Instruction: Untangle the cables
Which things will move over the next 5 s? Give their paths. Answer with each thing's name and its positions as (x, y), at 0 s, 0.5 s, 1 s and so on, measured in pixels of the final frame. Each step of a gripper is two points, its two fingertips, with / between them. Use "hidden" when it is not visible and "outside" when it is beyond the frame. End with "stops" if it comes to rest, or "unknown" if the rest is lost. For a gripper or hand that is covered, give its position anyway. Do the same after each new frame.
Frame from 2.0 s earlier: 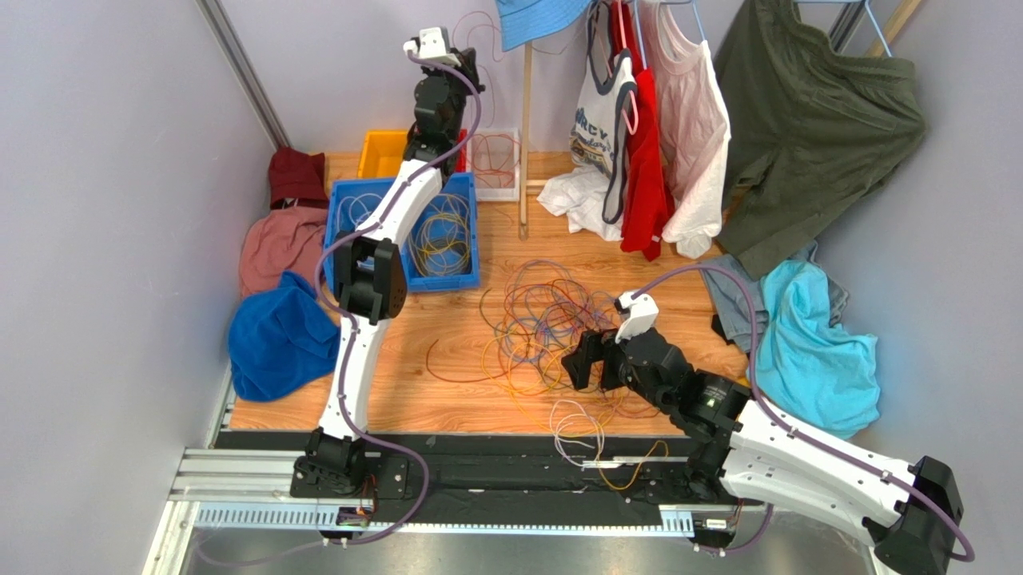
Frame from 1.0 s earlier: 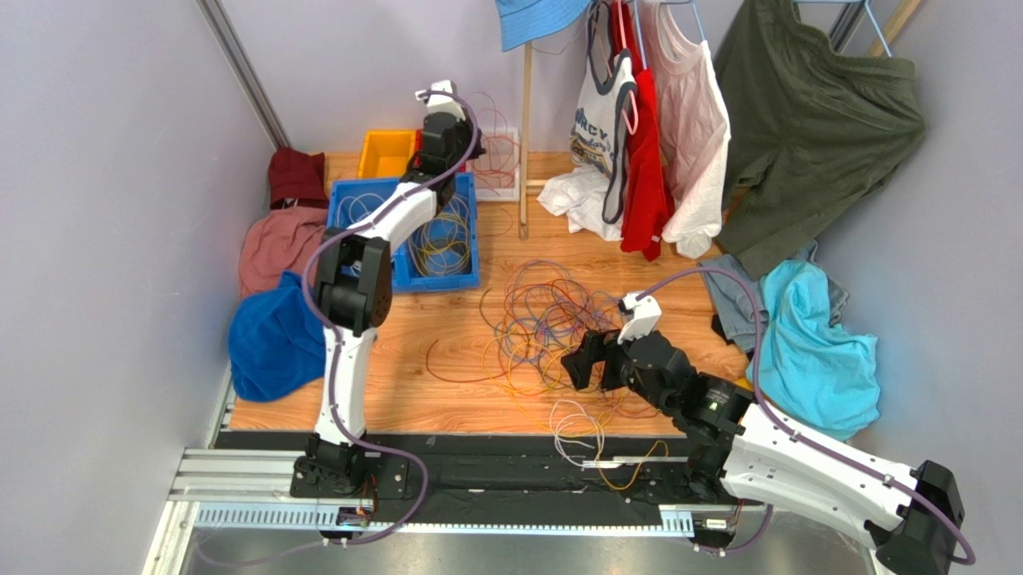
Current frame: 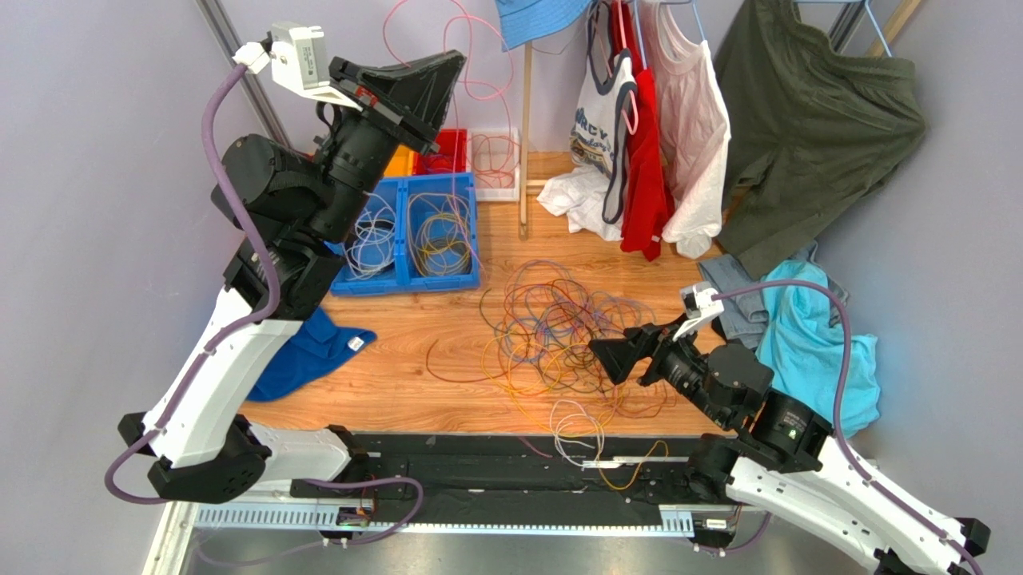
pink cable: (464, 120) (463, 96) (488, 107) (513, 140) (513, 117) (518, 110) (504, 161) (492, 251) (494, 276) (497, 284) (497, 296)
robot's left gripper: (459, 53)/(459, 53) (468, 72)/(468, 72) (495, 85)/(495, 85) (518, 100)/(518, 100) (514, 93)/(514, 93) (525, 86)/(525, 86) (492, 129)/(492, 129) (469, 235)/(469, 235) (484, 269)/(484, 269) (508, 274)/(508, 274) (512, 292)/(512, 292)
robot's right gripper: (590, 343)/(623, 332) (538, 357)/(558, 332) (514, 338)/(543, 314) (510, 328)/(540, 308) (526, 339)/(553, 319) (510, 346)/(533, 327) (527, 298)/(527, 298) (499, 206)/(499, 206) (505, 242)/(505, 242) (495, 253)/(495, 253) (484, 255)/(484, 255)

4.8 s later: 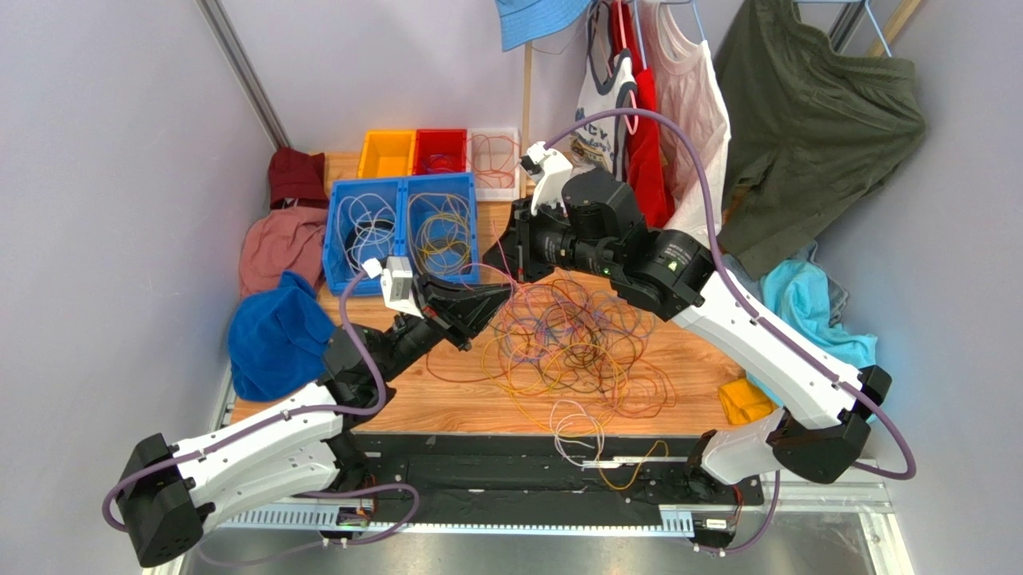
pink cable: (497, 295) (497, 297) (497, 299) (497, 302) (499, 314) (504, 327) (512, 324) (523, 316) (527, 316) (523, 300) (480, 261)
robot's left gripper: (513, 287)/(513, 287) (509, 290)/(511, 293) (518, 287)/(521, 293) (531, 284)/(532, 286) (511, 293)/(511, 293) (449, 298)/(468, 310) (479, 341)/(502, 360) (508, 349)/(531, 370) (539, 362)/(556, 379) (554, 358)/(554, 358) (426, 211)/(426, 211)
robot's right gripper: (486, 256)/(486, 256) (481, 256)/(481, 256) (476, 262)/(476, 262) (473, 272)/(473, 272) (485, 275)/(485, 275) (505, 273)/(505, 273) (506, 260)/(506, 260) (509, 253)/(509, 253) (513, 256)/(513, 256) (517, 255)/(517, 255) (532, 226)/(532, 226)

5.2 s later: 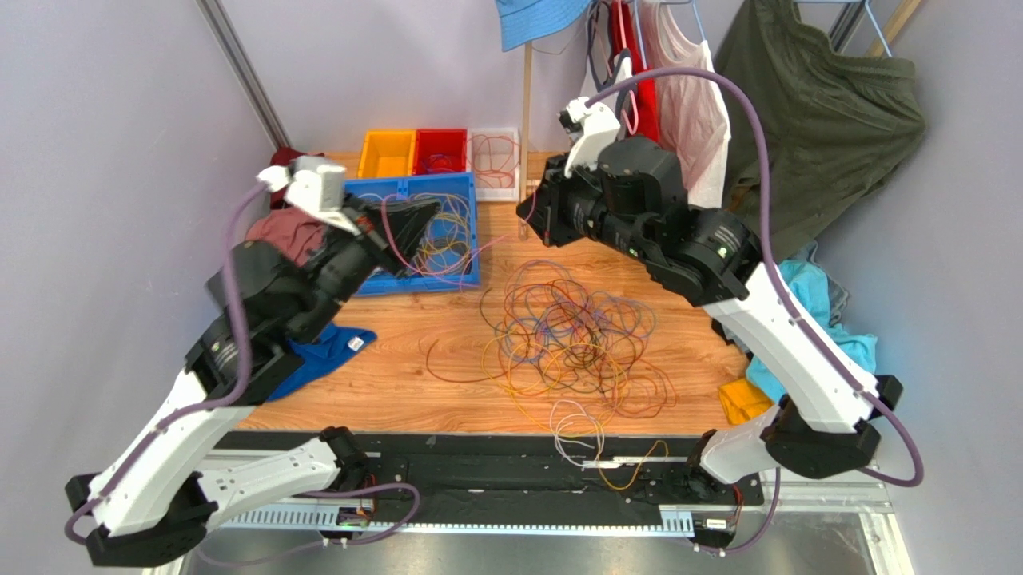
pink cable: (456, 244) (469, 197) (473, 145) (483, 107) (482, 91) (480, 83) (482, 83) (486, 95) (487, 124) (490, 147) (493, 159)
robot's left gripper: (441, 200)/(441, 200) (443, 112)/(443, 112) (468, 55)/(468, 55) (473, 12)/(473, 12) outside outside outside outside (500, 51)/(500, 51) (490, 68)/(495, 68) (480, 115)/(495, 112)
robot's right gripper: (523, 205)/(523, 205) (520, 193)/(520, 193) (500, 151)/(500, 151) (515, 125)/(515, 125) (499, 127)/(499, 127) (502, 115)/(502, 115) (507, 100)/(507, 100) (505, 105)/(505, 105) (515, 123)/(517, 122) (496, 140)/(516, 137) (506, 173)/(526, 171)

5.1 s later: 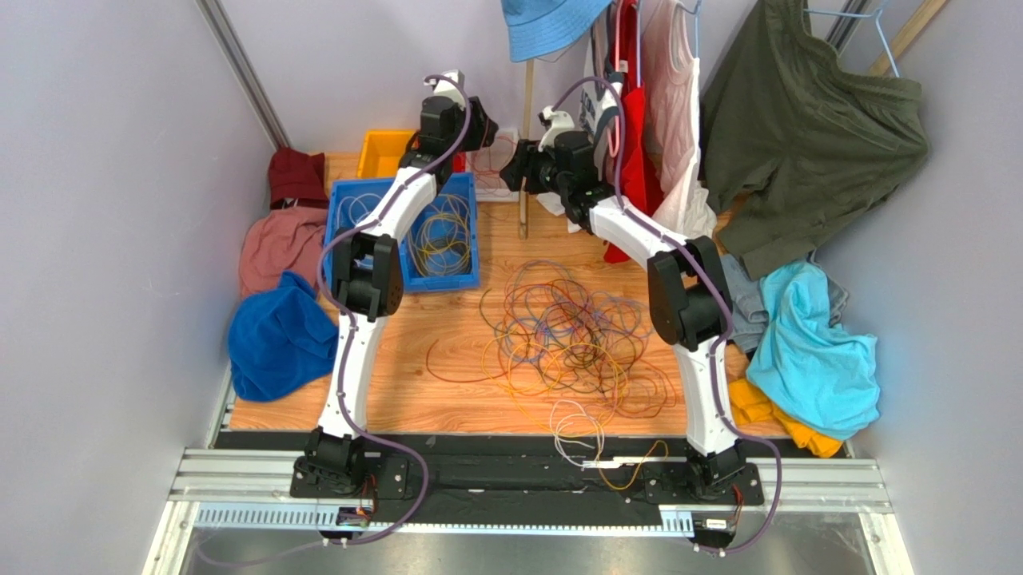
white printed tank top: (596, 112) (595, 109) (590, 109) (595, 109) (592, 109) (590, 109) (591, 109) (586, 103) (579, 98) stops
red shirt: (631, 141) (630, 141) (627, 141) (628, 141) (628, 141) (627, 141) (628, 138) (619, 127) (611, 131) stops
robot's left gripper: (480, 127)/(495, 125) (478, 130)/(493, 128) (480, 131)/(495, 130) (469, 149)/(485, 147) (450, 130)/(467, 126) (465, 194)/(482, 190) (447, 237)/(464, 234) (422, 278)/(439, 276) (425, 297)/(441, 295) stops
robot's right gripper: (503, 171)/(524, 170) (475, 151)/(495, 149) (482, 155)/(482, 155) (500, 153)/(500, 153) (504, 138)/(504, 138) (495, 160)/(515, 160) (502, 208)/(520, 206) (510, 223)/(528, 219) (512, 255)/(530, 249) (516, 244)/(533, 235) (507, 227)/(524, 217)

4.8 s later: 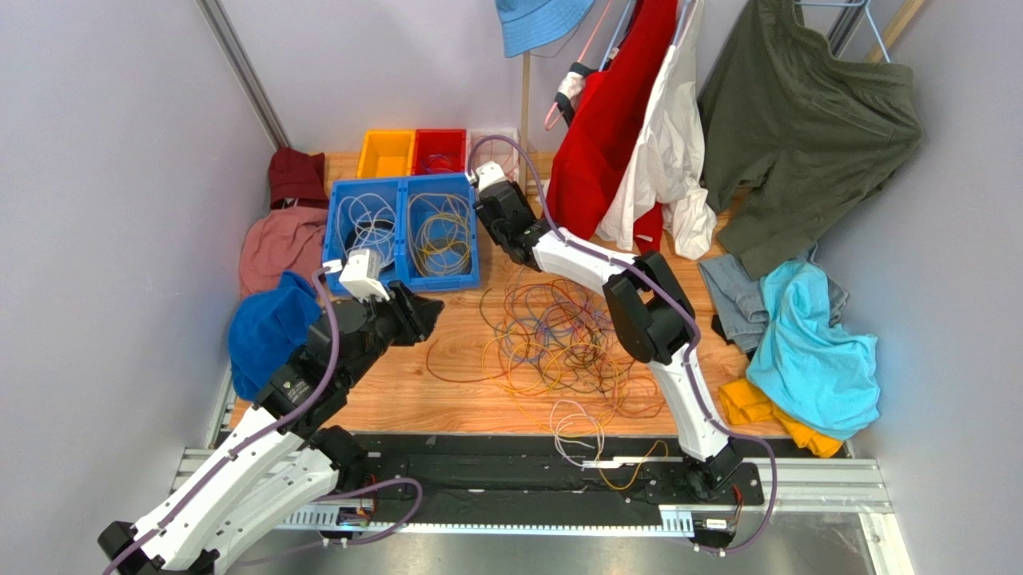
white printed tank top: (577, 96) (577, 96) (577, 96) (577, 96) (577, 96) (579, 96) (604, 96) (599, 96) stops
robot's left gripper: (425, 303)/(441, 302) (430, 308)/(446, 307) (430, 310)/(445, 309) (430, 313)/(445, 311) (430, 314)/(446, 313) (431, 316)/(447, 314) (431, 316)/(447, 314) (430, 318)/(445, 316) (425, 322)/(438, 320) (426, 314)/(442, 313) (403, 311)/(442, 307)
robot's right gripper: (505, 222)/(523, 212) (508, 234)/(525, 224) (502, 227)/(521, 219) (481, 203)/(500, 197) (469, 218)/(487, 211) (476, 214)/(495, 209) (478, 158)/(499, 156) (481, 219)/(501, 215) (464, 250)/(489, 243) (526, 347)/(551, 338) (558, 336)/(585, 331)

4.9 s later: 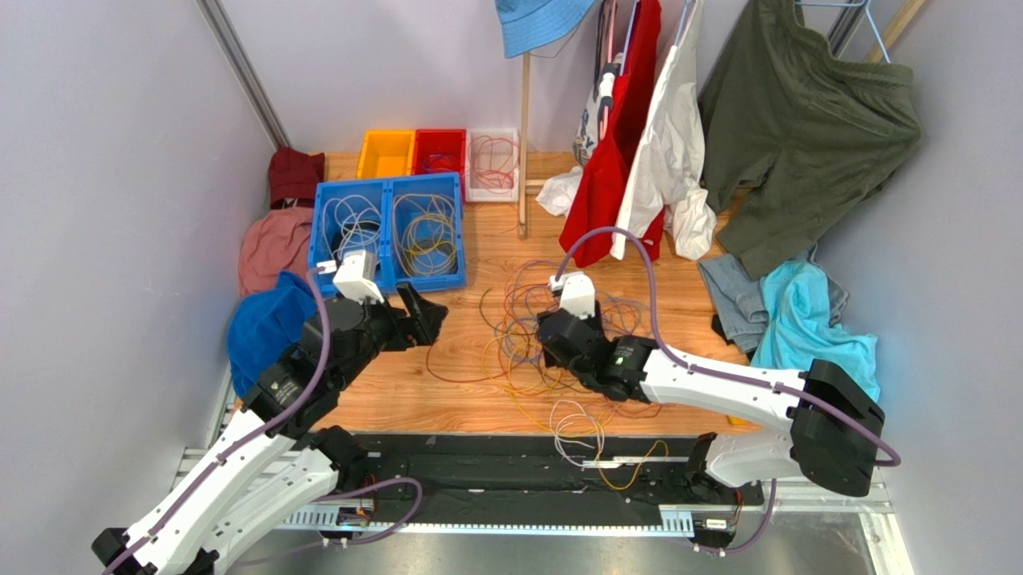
yellow cable: (579, 406) (579, 406) (579, 406) (579, 406) (577, 406) (563, 388) (540, 344) (540, 340) (538, 345) (536, 344) (504, 291)
robot's left gripper: (406, 311)/(444, 308) (404, 325)/(441, 322) (406, 324)/(442, 320) (406, 326)/(441, 321) (407, 329)/(442, 324) (404, 328)/(439, 323) (415, 311)/(448, 309) (466, 282)/(485, 303) (512, 280)/(529, 325) (542, 292)/(545, 296) (488, 179)/(488, 179)
robot's right gripper: (551, 340)/(578, 334) (549, 362)/(573, 354) (525, 409)/(546, 395) (520, 425)/(539, 410) (511, 416)/(511, 416) (509, 350)/(509, 350) (551, 245)/(551, 245) (553, 240)/(553, 240) (536, 265)/(536, 265) (540, 271)/(540, 271) (580, 322)/(608, 305)

